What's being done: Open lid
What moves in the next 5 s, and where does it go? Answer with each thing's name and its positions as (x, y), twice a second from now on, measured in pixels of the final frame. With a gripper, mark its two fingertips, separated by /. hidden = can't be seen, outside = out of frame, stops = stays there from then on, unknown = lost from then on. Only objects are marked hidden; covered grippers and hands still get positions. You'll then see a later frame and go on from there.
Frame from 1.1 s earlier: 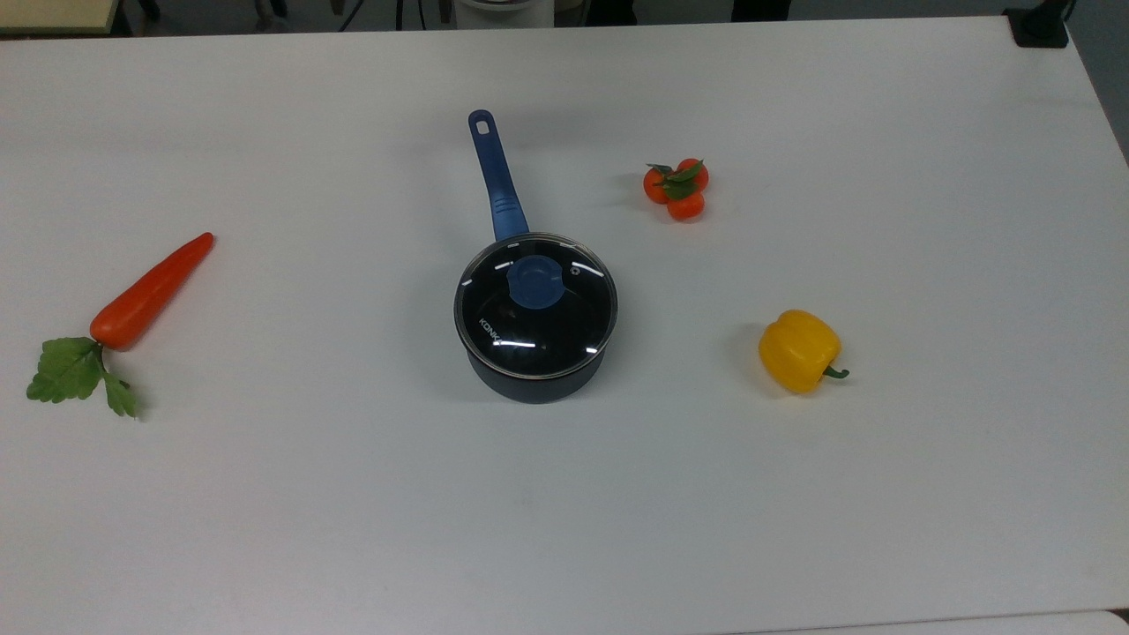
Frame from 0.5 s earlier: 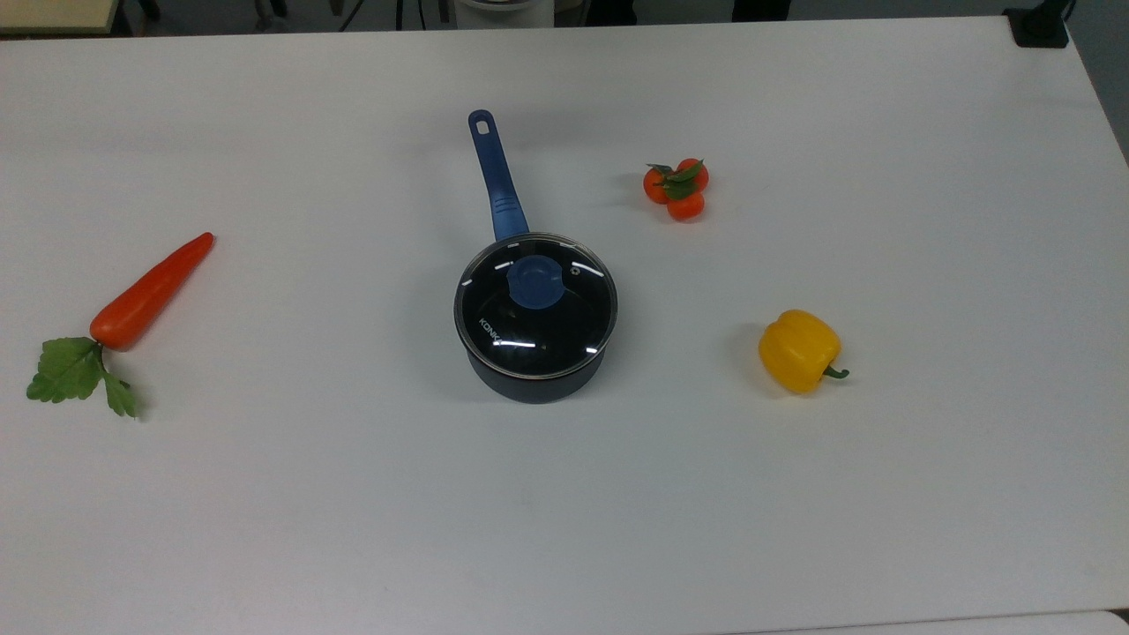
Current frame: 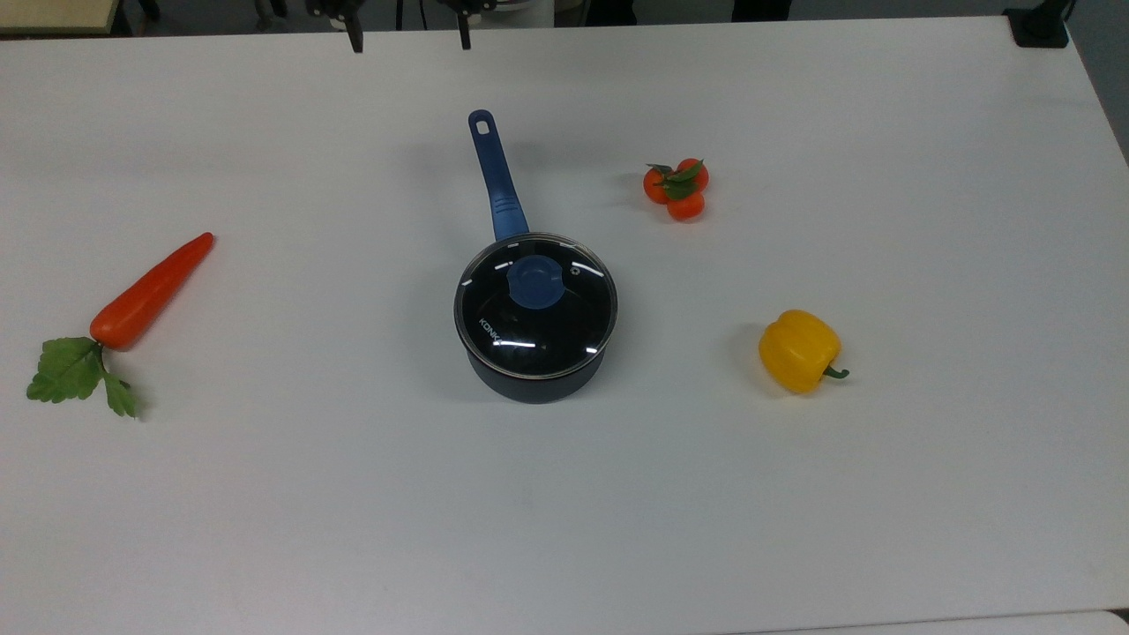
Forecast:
glass lid with blue knob: (536, 305) (536, 305) (536, 305) (536, 305) (536, 305) (536, 305) (536, 305) (535, 305) (533, 305) (497, 277) (434, 227)
gripper: (364, 47)/(462, 43) (420, 126)/(517, 112) (445, 209)/(535, 193) (465, 259)/(552, 246) (485, 274)/(571, 262) (498, 279)/(575, 270) (495, 281)/(569, 272) (500, 283)/(563, 274) (505, 284)/(559, 276) (502, 268)/(558, 260) (414, 203)/(475, 201)

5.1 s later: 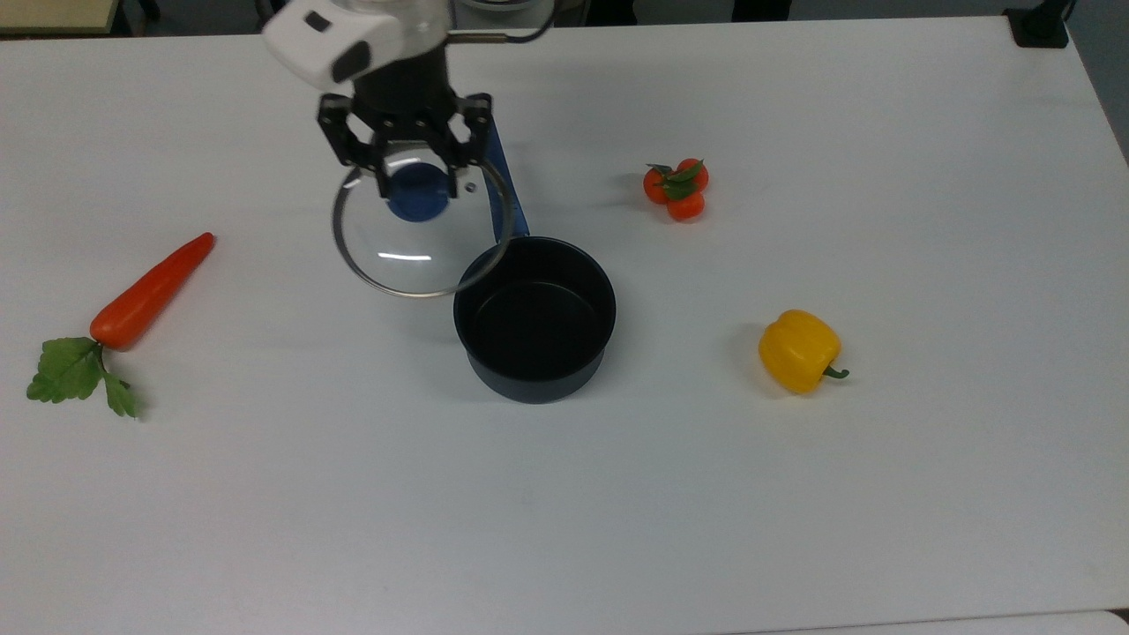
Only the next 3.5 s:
glass lid with blue knob: (422, 217) (332, 174) (330, 203) (345, 224) (350, 232) stops
gripper: (388, 189)/(449, 189) (296, 146)/(353, 149) (298, 178)/(349, 182) (312, 201)/(361, 204) (323, 209)/(371, 212) (309, 201)/(384, 204) (280, 151)/(367, 156) (354, 45)/(452, 43)

